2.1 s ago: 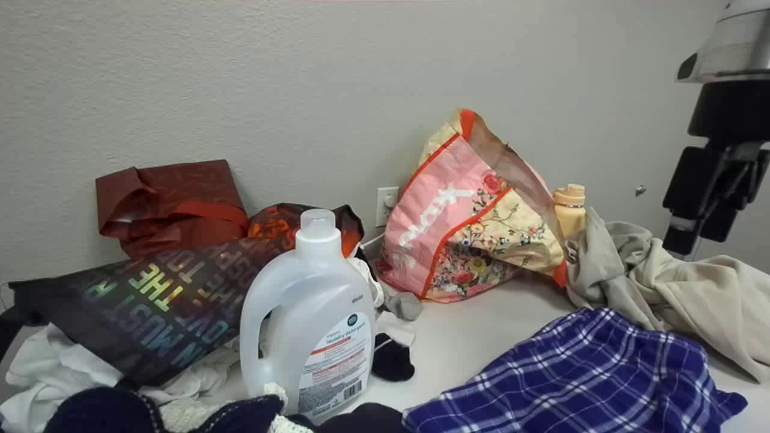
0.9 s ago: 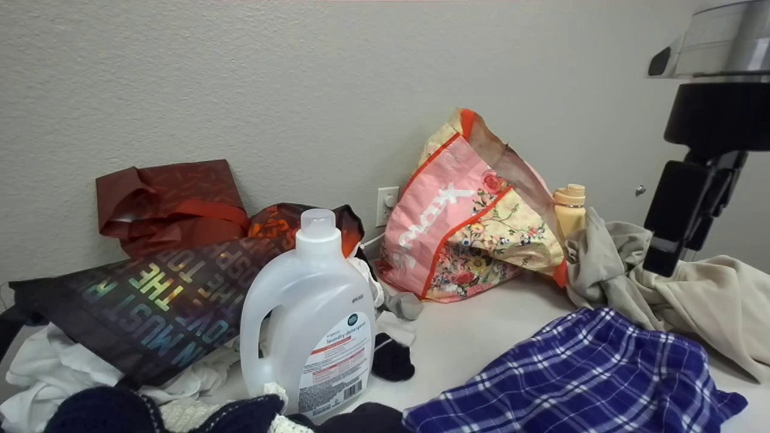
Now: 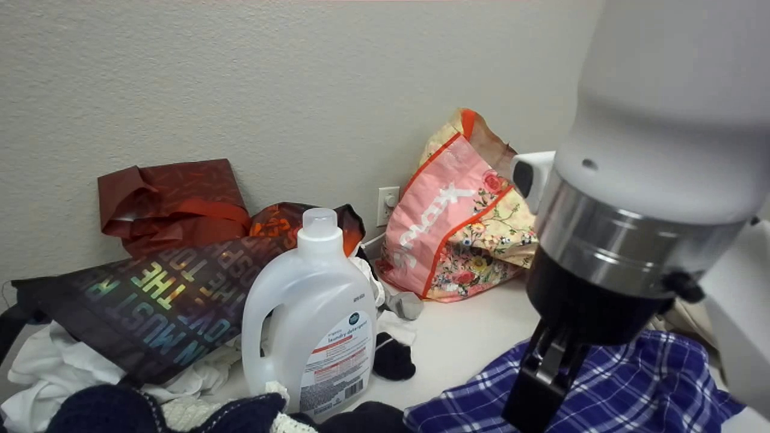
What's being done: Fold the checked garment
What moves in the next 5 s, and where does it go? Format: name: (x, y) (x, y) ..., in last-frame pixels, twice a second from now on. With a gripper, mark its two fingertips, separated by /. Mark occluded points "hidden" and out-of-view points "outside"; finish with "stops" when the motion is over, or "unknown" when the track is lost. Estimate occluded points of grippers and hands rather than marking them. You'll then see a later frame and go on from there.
gripper: (551, 347)/(520, 419) (524, 392)/outside outside outside outside outside outside outside (487, 407)/(485, 410) (510, 360)/(508, 362) (546, 325)/(544, 326)

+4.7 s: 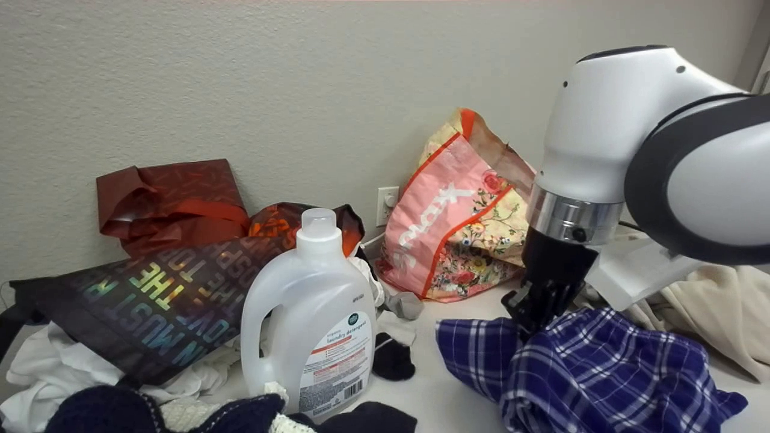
blue checked garment: (593, 374) (600, 369) (606, 364) (612, 360) (613, 360) (614, 361) (620, 359) (626, 358) stops
gripper: (530, 340)/(528, 341) (558, 316)/(556, 317) (589, 302)/(587, 303) (596, 298)/(594, 299) (596, 301)/(595, 302) (603, 302)/(601, 303) (617, 298)/(615, 299) (647, 300)/(644, 301) (662, 318)/(656, 320) (674, 310)/(643, 317) (675, 278)/(631, 288)

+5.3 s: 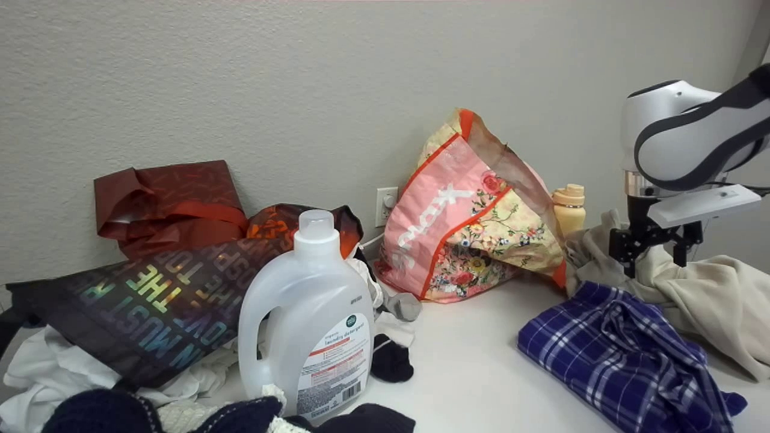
gripper: (677, 263)/(632, 274) (668, 259)/(625, 274) (660, 273)/(619, 292) (664, 293)/(625, 313) (658, 316)/(643, 324) (673, 313)/(671, 314) (711, 326)/(709, 327) (738, 326)/(715, 338) (746, 270)/(695, 293) (742, 245)/(690, 268) (712, 261)/(661, 282)

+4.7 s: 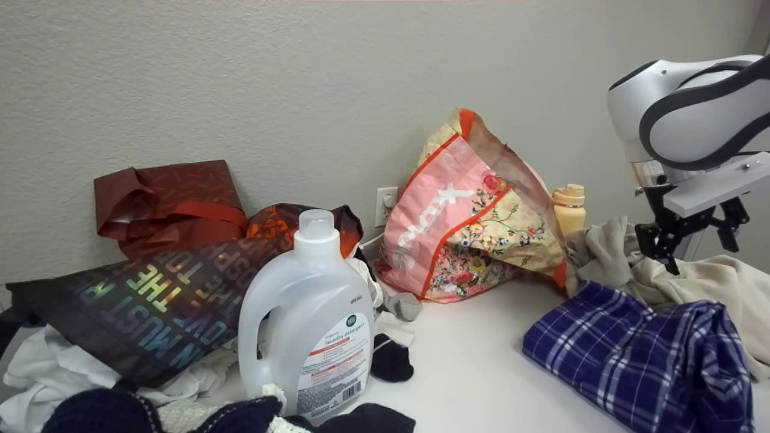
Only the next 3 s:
gripper: (728, 249)/(676, 270) (706, 273)/(658, 295) (716, 303)/(672, 329) (751, 315)/(709, 346) (758, 312)/(716, 343) (750, 272)/(707, 302) (741, 247)/(698, 270)

